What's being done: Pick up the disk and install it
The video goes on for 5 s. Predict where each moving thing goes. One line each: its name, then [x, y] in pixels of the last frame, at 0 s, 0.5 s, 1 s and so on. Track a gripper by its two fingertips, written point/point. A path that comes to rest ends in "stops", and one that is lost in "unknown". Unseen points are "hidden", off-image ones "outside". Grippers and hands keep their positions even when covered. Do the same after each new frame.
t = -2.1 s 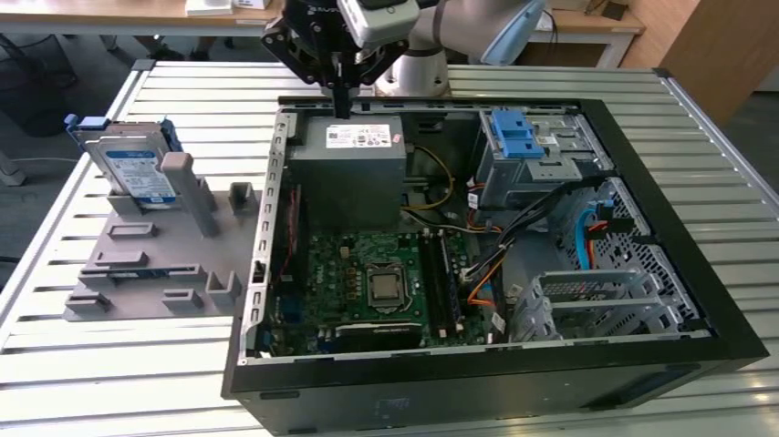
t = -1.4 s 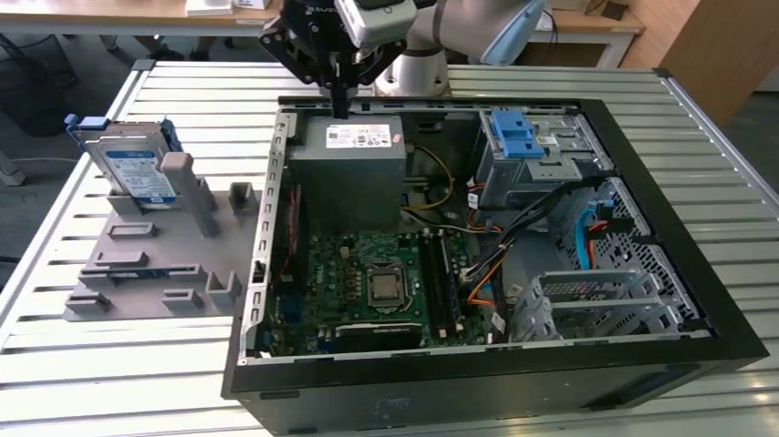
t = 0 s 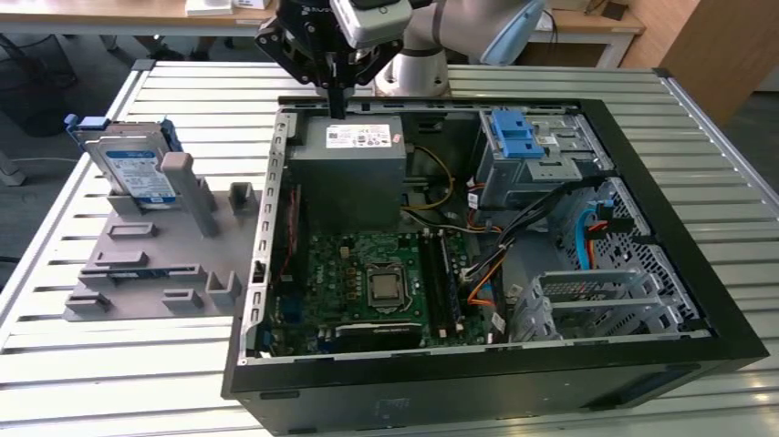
black robot gripper: [333, 119]/[341, 119] [333, 119]/[340, 119] [330, 119]/[338, 119] [327, 119]/[335, 119] [325, 119]/[333, 119] [323, 119]/[330, 119] [321, 119]/[328, 119] [319, 119]/[326, 119] [317, 119]/[324, 119] [315, 120]/[322, 120] [311, 121]/[318, 121]

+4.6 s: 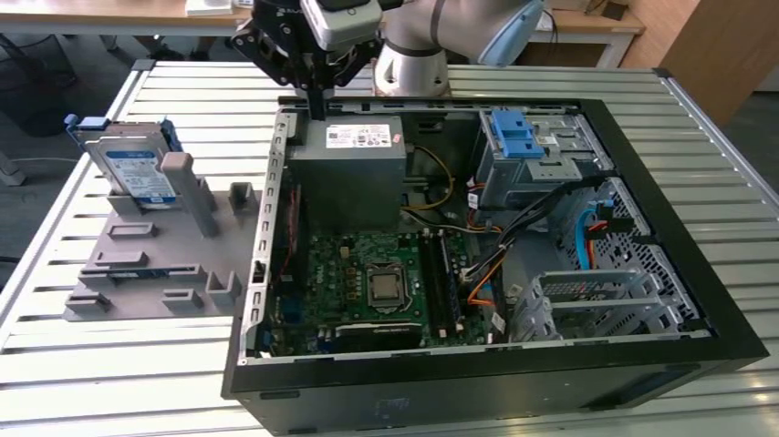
black robot gripper: [314, 120]/[321, 120] [310, 121]/[318, 121] [307, 121]/[314, 121] [304, 121]/[311, 121] [303, 121]/[311, 121] [302, 121]/[309, 121] [300, 121]/[308, 121] [300, 121]/[307, 121] stops

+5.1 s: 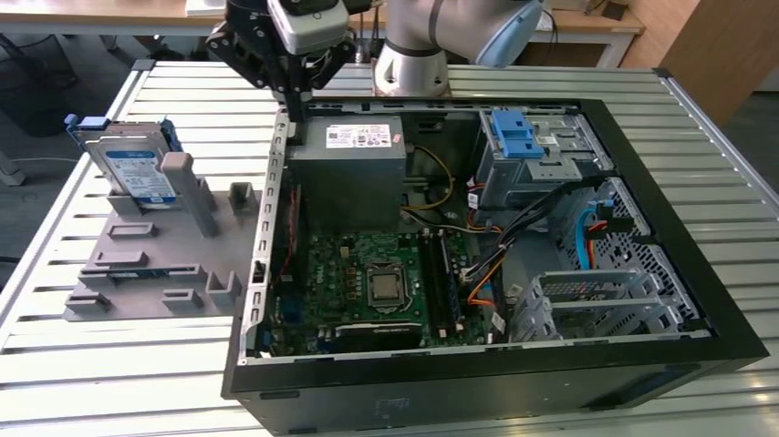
black robot gripper: [293, 121]/[301, 121] [293, 121]/[301, 121] [291, 122]/[299, 122] [288, 123]/[295, 123] [286, 123]/[293, 123] [284, 123]/[291, 123] [282, 123]/[289, 123] [280, 123]/[287, 123] stops

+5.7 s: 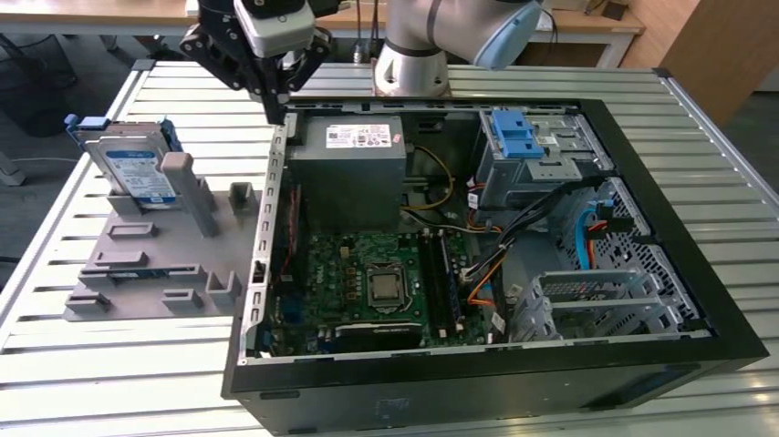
black robot gripper: [273, 124]/[280, 124] [271, 124]/[278, 124] [269, 124]/[276, 124] [266, 124]/[274, 124] [264, 124]/[271, 124] [260, 125]/[268, 125] [255, 125]/[263, 125] [251, 125]/[258, 125] [247, 125]/[254, 125] [243, 125]/[250, 125] [239, 126]/[246, 126]

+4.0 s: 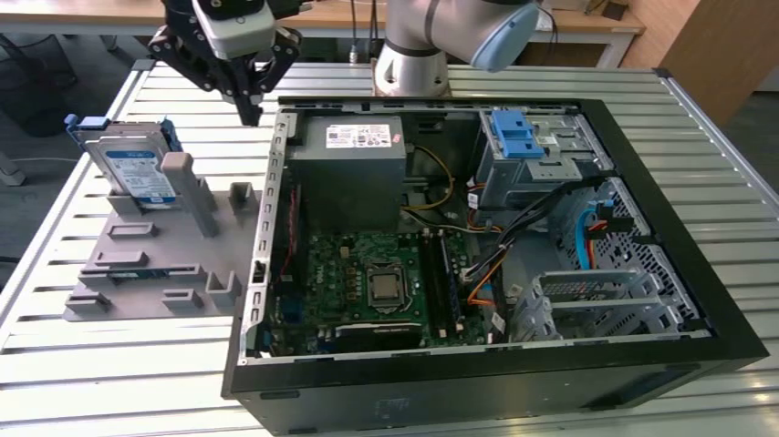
black robot gripper: [247, 125]/[254, 125] [243, 125]/[250, 125] [239, 126]/[246, 126] [235, 126]/[242, 126] [231, 126]/[238, 126] [227, 126]/[235, 126] [224, 126]/[231, 126] [221, 126]/[228, 126] [217, 126]/[225, 126] stops

